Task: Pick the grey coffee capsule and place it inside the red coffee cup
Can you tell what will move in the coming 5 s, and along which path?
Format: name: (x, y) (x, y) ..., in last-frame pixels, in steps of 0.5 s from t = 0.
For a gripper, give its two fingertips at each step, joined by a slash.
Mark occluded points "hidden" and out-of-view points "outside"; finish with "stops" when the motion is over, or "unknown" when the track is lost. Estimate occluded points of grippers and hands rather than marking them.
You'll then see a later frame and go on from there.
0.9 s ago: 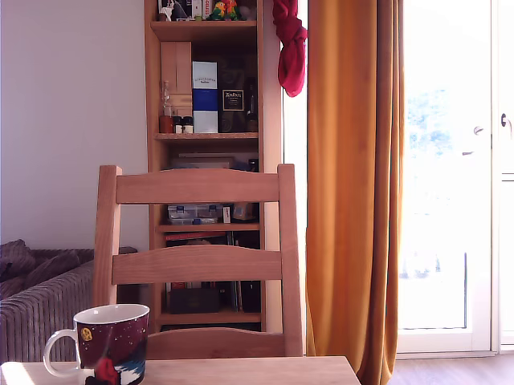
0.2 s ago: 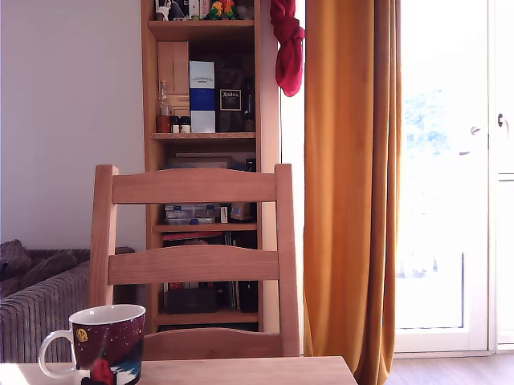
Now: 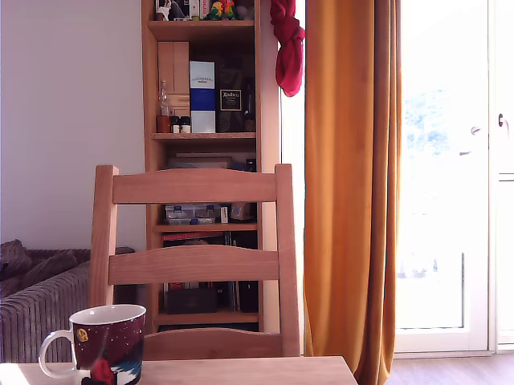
grey coffee capsule: hidden hidden hidden hidden hidden hidden hidden hidden (147, 308) (110, 288) hidden
gripper: outside (54, 194)/(54, 194) (50, 297)/(69, 287) (79, 367)/(131, 361) outside outside outside outside (137, 296)/(161, 293) (88, 289)/(111, 287) (82, 291)/(116, 287)

